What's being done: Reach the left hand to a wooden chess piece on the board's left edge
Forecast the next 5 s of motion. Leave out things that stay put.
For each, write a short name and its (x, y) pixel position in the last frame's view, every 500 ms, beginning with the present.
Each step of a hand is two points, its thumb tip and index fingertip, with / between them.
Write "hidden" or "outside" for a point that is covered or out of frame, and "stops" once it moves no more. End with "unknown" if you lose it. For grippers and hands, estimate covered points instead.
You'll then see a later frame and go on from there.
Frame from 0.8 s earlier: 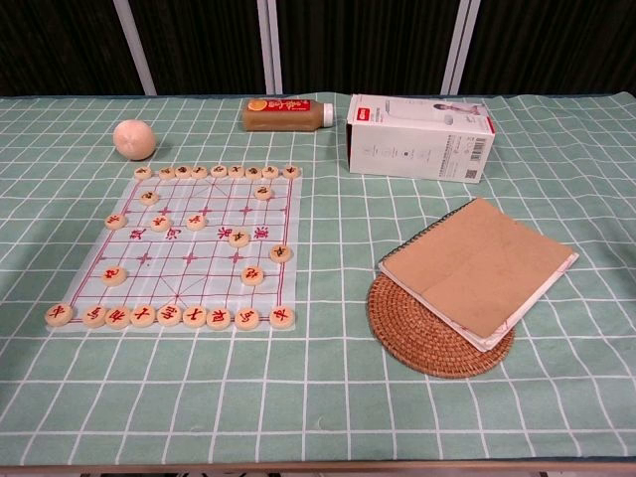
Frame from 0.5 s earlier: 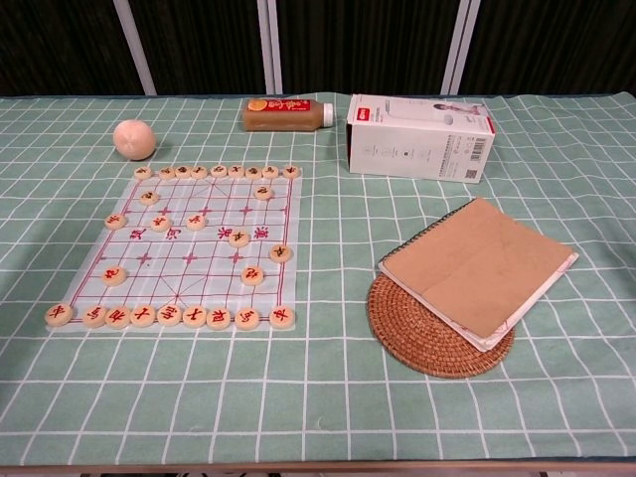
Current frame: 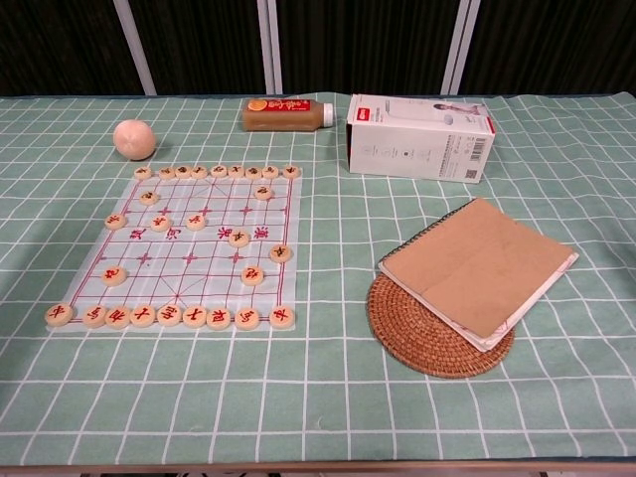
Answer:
left robot hand: outside outside outside outside (0, 185)/(3, 147) (29, 201)/(44, 165) (75, 213)/(88, 187) (95, 221)/(104, 196) (106, 227)/(114, 201) (111, 230)/(119, 204) (111, 231)/(120, 207)

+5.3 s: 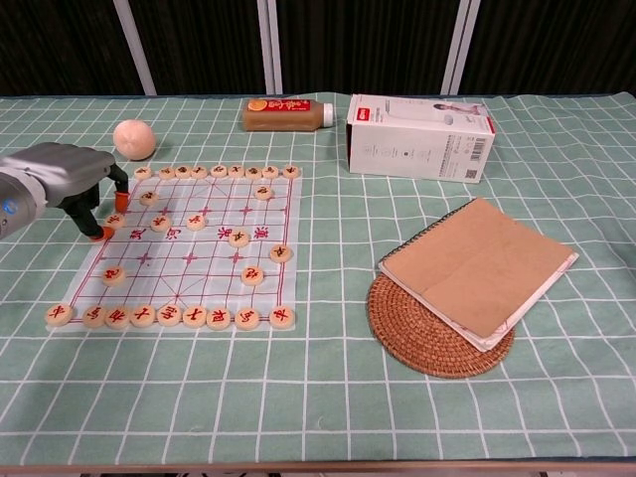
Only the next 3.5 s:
round wooden chess piece with red character: (115, 222) (115, 220) (116, 208) (118, 204) (119, 206) (116, 206) (120, 210) (120, 211)
left robot hand: (111, 233)/(120, 210) (112, 231)/(118, 211) (113, 217)/(120, 199) (115, 213)/(123, 194) (116, 214)/(123, 196) (114, 214)/(121, 196) (116, 214)/(127, 188) (111, 204)/(126, 157)

